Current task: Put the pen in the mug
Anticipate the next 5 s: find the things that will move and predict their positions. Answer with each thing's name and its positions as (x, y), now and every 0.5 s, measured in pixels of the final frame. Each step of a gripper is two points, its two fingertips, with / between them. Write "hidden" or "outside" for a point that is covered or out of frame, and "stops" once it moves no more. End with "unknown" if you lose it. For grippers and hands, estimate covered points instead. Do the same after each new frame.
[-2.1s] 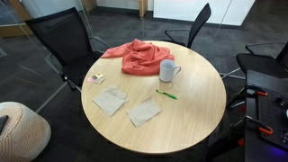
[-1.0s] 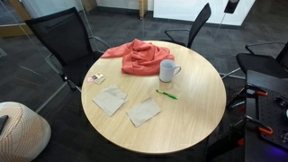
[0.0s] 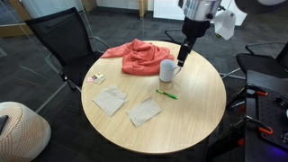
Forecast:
gripper: (186, 53)/(180, 65) (180, 67)/(174, 79) (180, 72)/(174, 84) (180, 73)/(174, 84) (174, 76)/(168, 87) (167, 81)/(161, 92) (164, 84)/(158, 95) (163, 85)/(157, 96) (161, 88)/(158, 95) (159, 91)/(159, 93) (157, 89)/(156, 90)

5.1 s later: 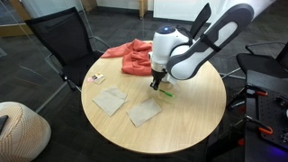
green pen: (164, 92) (162, 81) (165, 71) (164, 64) (164, 64) (162, 64) (160, 60) (158, 55) (159, 50) (161, 44) (163, 45)
gripper: (156, 88)/(156, 89) (154, 77)/(153, 79) (155, 67)/(154, 69) (153, 60)/(152, 61) (153, 59)/(152, 61) (152, 59)/(151, 61) (152, 52)/(150, 53) (153, 47)/(151, 48) (159, 39)/(156, 40) (163, 32)/(161, 32) (165, 29)/(162, 28)

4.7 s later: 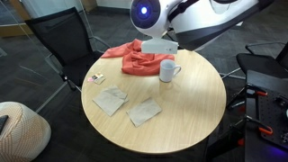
green pen: hidden (163, 45) (166, 50) (168, 55) (169, 58) hidden hidden (171, 56) (172, 57) (172, 58) hidden
gripper: (164, 30)/(161, 30) (166, 29)/(164, 28) (171, 32)/(169, 32) (172, 37)/(170, 37) (173, 45)/(171, 45) (175, 54)/(173, 54) (175, 52)/(173, 51) (176, 43)/(174, 43) (178, 43)/(176, 42) (178, 46)/(176, 45) (178, 49)/(174, 48)

